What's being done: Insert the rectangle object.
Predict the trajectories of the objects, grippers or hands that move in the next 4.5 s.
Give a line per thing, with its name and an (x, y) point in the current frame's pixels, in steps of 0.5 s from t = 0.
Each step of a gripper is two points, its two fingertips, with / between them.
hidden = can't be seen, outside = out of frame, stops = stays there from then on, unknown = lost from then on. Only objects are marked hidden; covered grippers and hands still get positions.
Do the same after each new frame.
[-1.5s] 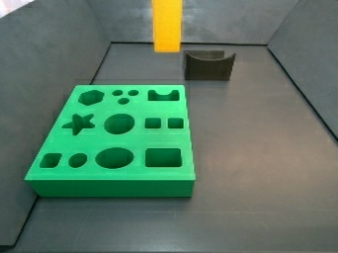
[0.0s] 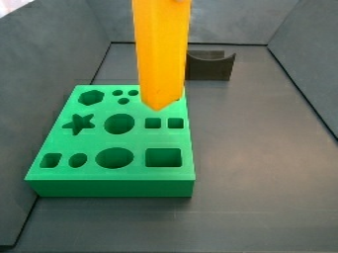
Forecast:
orange rectangular peg: (161, 46) (160, 67) (159, 87) (158, 98) (157, 103) (159, 110) (168, 112) (174, 114) (182, 126) (172, 136)
green shape-sorting board: (117, 139) (117, 139) (117, 139) (117, 139) (117, 139) (117, 139) (117, 139) (117, 140) (123, 145) (117, 142)
gripper: outside (181, 36)/(164, 24) (175, 70)/(169, 53) (168, 84)/(166, 66) (166, 91)/(166, 72) (168, 99)/(168, 80) (183, 103)/(182, 84) (191, 105)/(186, 87) (199, 118)/(194, 99) (182, 129)/(179, 109)

